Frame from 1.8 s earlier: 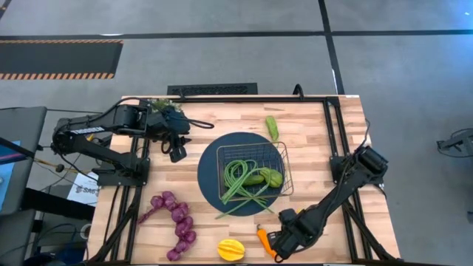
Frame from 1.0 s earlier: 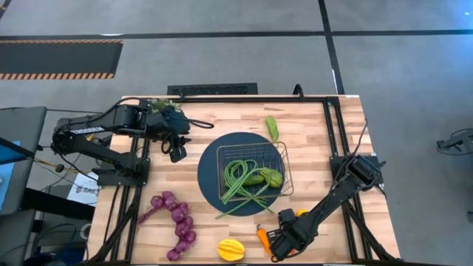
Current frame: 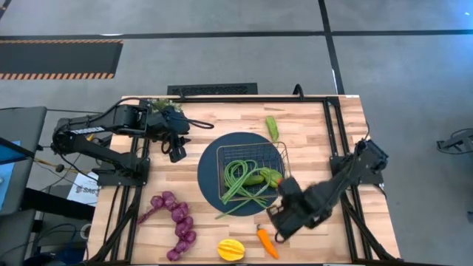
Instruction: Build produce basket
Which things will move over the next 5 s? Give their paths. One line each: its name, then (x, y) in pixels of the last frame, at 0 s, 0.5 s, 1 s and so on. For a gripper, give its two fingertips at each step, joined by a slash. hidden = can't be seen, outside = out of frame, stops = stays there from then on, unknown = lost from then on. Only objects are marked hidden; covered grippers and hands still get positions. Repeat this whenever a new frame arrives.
red-orange carrot: (285, 195) (249, 154) (251, 165) (251, 168) hidden (241, 160) stops
robot's left gripper: (188, 134)/(190, 140) (188, 134)/(190, 140) (188, 137)/(190, 143) (184, 138)/(186, 144) (182, 143)/(185, 147) (164, 161)/(168, 165) (156, 187)/(160, 191) (162, 193)/(166, 198) (169, 187)/(172, 192) (167, 188)/(169, 194) (175, 195)/(173, 204)
robot's right gripper: (286, 201)/(287, 200) (255, 159)/(255, 158) (248, 173)/(248, 172) (248, 181)/(250, 173) (254, 161)/(257, 148) (270, 124)/(278, 112) (275, 128)/(280, 115) (269, 133)/(274, 120) stops

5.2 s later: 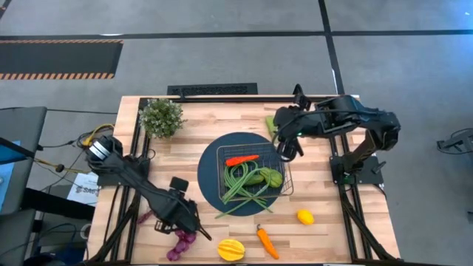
string of purple onions: (174, 222) (175, 222) (176, 225) (175, 218) (177, 210) (184, 202) (187, 198) stops
robot's left gripper: (176, 199)/(172, 208) (178, 207)/(173, 215) (181, 205)/(176, 211) (180, 197)/(176, 203) (183, 192)/(183, 192) (189, 180)/(189, 180) (192, 174)/(192, 174) (185, 187)/(185, 187) (175, 177)/(175, 177) (164, 182)/(167, 189) (174, 173)/(174, 184)

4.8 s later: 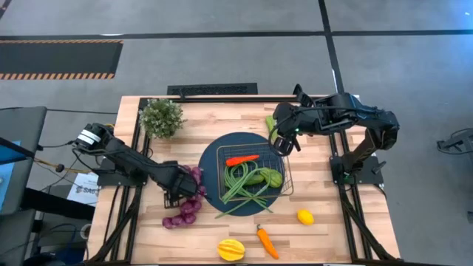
string of purple onions: (188, 196) (188, 195) (188, 197) (191, 193) (206, 185) (224, 178) (242, 170) (261, 164) (256, 170) stops
robot's left gripper: (173, 181)/(173, 192) (174, 173)/(173, 183) (174, 176)/(174, 182) (179, 174)/(179, 174) (178, 144)/(178, 144) (202, 133)/(202, 133) (243, 143)/(243, 143) (255, 149)/(255, 149) (241, 157)/(241, 157) stops
robot's right gripper: (274, 128)/(279, 120) (272, 127)/(276, 119) (272, 126)/(276, 119) (273, 126)/(276, 119) (275, 127)/(279, 120) (276, 116)/(281, 109) (302, 88)/(302, 87) (308, 90)/(308, 89) stops

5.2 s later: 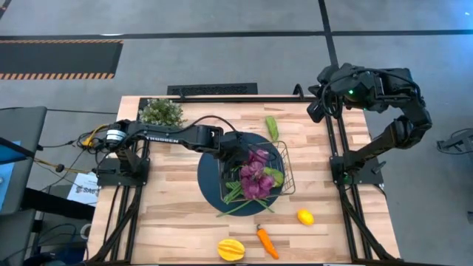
string of purple onions: (256, 173) (271, 167) (270, 162) (269, 159) (268, 156) (268, 156) (268, 156) (268, 157) (268, 160) (268, 164) (266, 170)
robot's left gripper: (241, 163)/(241, 164) (242, 155)/(241, 163) (236, 132)/(237, 144) (204, 113)/(209, 125) (179, 122)/(186, 132) (176, 131)/(183, 140) stops
robot's right gripper: (308, 90)/(308, 90) (308, 90)/(308, 90) (308, 90)/(308, 90) (304, 100)/(304, 100) (269, 116)/(269, 116) (256, 123)/(259, 118) (254, 123)/(258, 116) (262, 135)/(266, 128) (269, 136)/(272, 130) (266, 146)/(266, 145) (251, 145)/(251, 144)

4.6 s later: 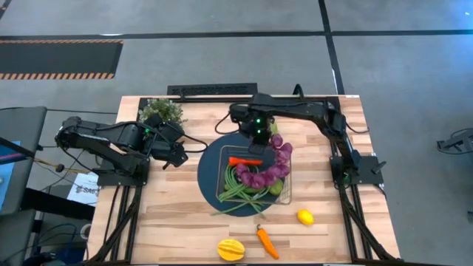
string of purple onions: (268, 165) (265, 171) (263, 177) (261, 182) stops
robot's right gripper: (264, 148)/(265, 147) (249, 147)/(249, 147) (248, 161)/(248, 160) (263, 168)/(263, 168) (261, 172)/(263, 162) (248, 165)/(251, 154) (256, 171)/(263, 160) (299, 199)/(308, 192) (313, 220)/(322, 212) (302, 220)/(311, 211) (302, 220)/(310, 211)

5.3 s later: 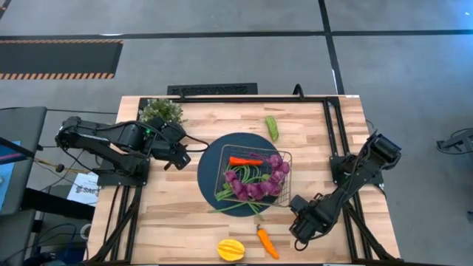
yellow lemon: hidden hidden (280, 188) (259, 166) hidden (251, 167) (262, 169) stops
robot's right gripper: (301, 223)/(308, 214) (302, 222)/(306, 218) (288, 203)/(292, 199) (253, 166)/(255, 161) (253, 170)/(256, 166) (252, 174)/(259, 162) (256, 159)/(264, 147) (265, 122)/(275, 112) (268, 127)/(278, 119) (266, 129)/(276, 123) (266, 128)/(276, 123)

